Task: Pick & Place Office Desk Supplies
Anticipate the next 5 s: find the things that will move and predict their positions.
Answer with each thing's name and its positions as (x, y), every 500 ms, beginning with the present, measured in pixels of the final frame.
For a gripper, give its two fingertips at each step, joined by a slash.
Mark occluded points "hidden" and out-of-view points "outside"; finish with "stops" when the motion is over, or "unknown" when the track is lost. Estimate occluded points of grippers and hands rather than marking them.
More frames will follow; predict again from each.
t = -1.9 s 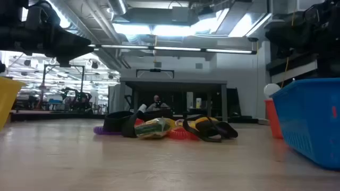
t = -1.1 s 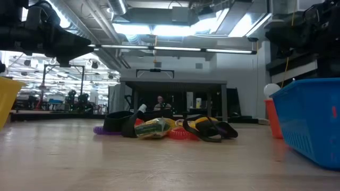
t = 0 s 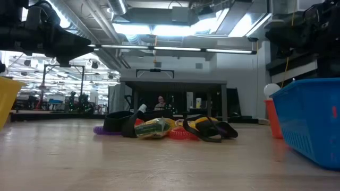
robot's left gripper: (93, 55)/(90, 49) (93, 55)/(90, 49) (93, 55)/(90, 49) (93, 55)/(90, 49) (93, 55)/(90, 49) (93, 55)/(90, 49) (93, 55)/(90, 49) (93, 55)/(90, 49) (93, 55)/(90, 49) (94, 46)/(93, 40) (93, 43)/(94, 36)
robot's right gripper: (268, 31)/(264, 34) (268, 31)/(264, 34) (268, 31)/(264, 34) (268, 31)/(264, 34) (268, 31)/(264, 34) (268, 31)/(264, 34) (268, 31)/(264, 34) (271, 17)/(267, 21) (263, 25)/(260, 30) (245, 34)/(244, 38) (217, 38)/(217, 41)

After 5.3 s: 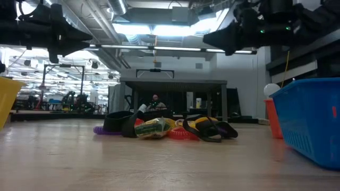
black fabric band: (157, 115) (157, 115) (157, 115) (157, 115) (157, 115) (157, 115) (157, 115) (144, 95) (128, 71) (111, 46) hidden
robot's left gripper: (90, 45)/(93, 39) (93, 48)/(94, 41) (104, 55)/(104, 48) (144, 71)/(144, 70) (162, 89)/(159, 90) (167, 104)/(164, 105) (165, 104)/(163, 104) (165, 123)/(163, 125) (167, 108)/(167, 108) (122, 53)/(122, 52) outside
robot's right gripper: (202, 38)/(201, 40) (195, 20)/(194, 23) (193, 8)/(192, 12) (193, 11)/(193, 14) (210, 17)/(213, 20) (210, 19)/(213, 22) (211, 25)/(213, 28) (211, 26)/(213, 29) (212, 28)/(214, 31) stops

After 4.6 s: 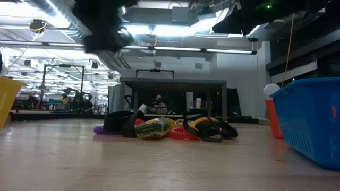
yellow plastic basket: (8, 99) (8, 99) (8, 100) (11, 105) (12, 107) stops
robot's left gripper: (104, 41)/(104, 41) outside outside (54, 72)/(23, 51) (107, 93)/(103, 91) (127, 111)/(127, 109) (131, 106)/(132, 102) (127, 115)/(130, 114) (129, 112)/(133, 111) (117, 109)/(119, 107) (118, 115)/(122, 114)
robot's right gripper: (212, 30)/(214, 32) (212, 30)/(214, 32) (212, 30)/(214, 32) (212, 30)/(214, 32) (212, 30)/(214, 33) (212, 30)/(214, 33) (214, 35)/(215, 38) (216, 41)/(218, 44) (215, 38)/(216, 41) (214, 34)/(215, 38) (214, 33)/(215, 38)

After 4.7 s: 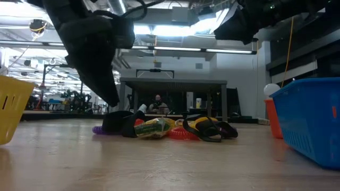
black fabric band: (117, 121) (116, 117) (114, 112) (108, 92) (52, 41) hidden hidden hidden hidden hidden hidden
black fabric band: (134, 124) (133, 125) (132, 125) (131, 125) (131, 125) (131, 125) (131, 125) (131, 126) (130, 126) (130, 126) (124, 127)
purple spiral keychain: (111, 131) (110, 130) (109, 130) (108, 130) (108, 130) (108, 130) (108, 130) (107, 130) (106, 130) (105, 129) (97, 129)
robot's left gripper: (118, 106)/(120, 103) (121, 120)/(125, 119) (123, 120)/(123, 120) (122, 91)/(122, 91) (12, 25)/(12, 25) outside (73, 51)/(56, 30) (140, 87)/(140, 81) (134, 114)/(135, 112) (134, 119)/(135, 118) (129, 124)/(130, 124)
robot's right gripper: (214, 33)/(215, 38) (214, 33)/(215, 38) (214, 34)/(215, 38) (214, 34)/(215, 39) (214, 35)/(215, 40) (214, 35)/(215, 40) (214, 34)/(215, 40) (214, 34)/(215, 40) (214, 34)/(215, 40) (214, 36)/(215, 42) (212, 44)/(213, 49)

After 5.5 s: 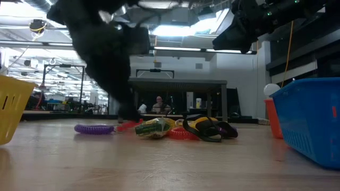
black fabric band: (129, 113) (85, 40) (28, 15) hidden hidden hidden hidden hidden hidden hidden hidden
black fabric band: (202, 128) (202, 128) (202, 128) (202, 128) (202, 128) (202, 128) (202, 128) (202, 128) (201, 126) (199, 117) (127, 44)
black fabric band: (217, 129) (217, 129) (217, 129) (217, 129) (217, 129) (217, 129) (217, 129) (217, 129) (215, 129) (206, 125) (196, 129)
green and yellow packet: (154, 128) (154, 128) (154, 128) (154, 128) (154, 128) (154, 128) (154, 128) (154, 128) (155, 128) (160, 129) (161, 129)
robot's left gripper: (138, 110)/(138, 110) outside outside outside (78, 15)/outside (168, 58)/(165, 54) (196, 99)/(193, 99) (198, 117)/(195, 119) (196, 123)/(191, 124) (196, 108)/(196, 108) (115, 8)/(115, 8)

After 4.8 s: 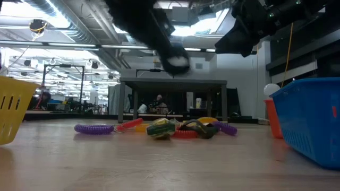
black fabric band: (176, 60) (53, 20) hidden hidden hidden hidden hidden hidden hidden hidden hidden
black fabric band: (196, 129) (196, 129) (196, 129) (196, 129) (196, 129) (196, 129) (196, 129) (196, 129) (194, 122) (191, 115) (160, 81)
robot's left gripper: (168, 46)/(168, 46) outside outside outside outside outside (142, 73)/(138, 69) (184, 110)/(182, 111) (199, 126)/(195, 128) (197, 124)/(197, 124) (170, 93)/(170, 93)
robot's right gripper: (215, 47)/(215, 53) (215, 47)/(215, 53) (215, 47)/(215, 53) (215, 47)/(215, 53) (215, 47)/(215, 53) (215, 47)/(215, 53) (212, 43)/(213, 49) (222, 19)/(220, 26) (227, 23)/(224, 30) stops

